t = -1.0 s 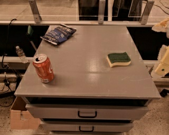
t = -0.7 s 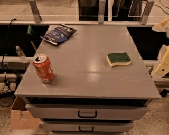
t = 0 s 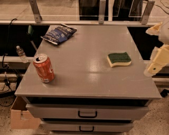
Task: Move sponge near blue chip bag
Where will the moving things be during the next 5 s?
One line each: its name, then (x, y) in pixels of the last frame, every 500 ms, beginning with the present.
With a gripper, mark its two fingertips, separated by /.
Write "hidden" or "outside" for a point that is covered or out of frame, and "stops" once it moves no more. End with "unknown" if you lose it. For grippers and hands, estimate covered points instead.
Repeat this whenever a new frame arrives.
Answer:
green and yellow sponge: (119, 60) (119, 60) (119, 60) (119, 60) (119, 60) (117, 61) (119, 56) (119, 50) (115, 51) (100, 48) (87, 46)
robot gripper with yellow fingers: (147, 74)/(146, 32) (139, 72)/(140, 36) (133, 70)/(135, 38) (127, 71)/(127, 42) (121, 71)/(120, 47) (119, 69)/(118, 55) (120, 62)/(120, 50) (121, 57)/(121, 45) (116, 57)/(116, 45) (102, 54)/(101, 43) (89, 52)/(89, 41)

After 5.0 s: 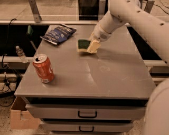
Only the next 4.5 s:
green and yellow sponge: (87, 46) (83, 46) (77, 44) (72, 42) (69, 41) (68, 42) (67, 46) stops
robot gripper with yellow fingers: (89, 52)/(89, 41) (84, 51)/(84, 41) (78, 50)/(79, 39) (73, 48)/(74, 37) (70, 47)/(71, 36) (69, 47)/(71, 34) (69, 49)/(72, 30) (77, 48)/(81, 25) (92, 45)/(96, 18) (108, 45)/(111, 16)

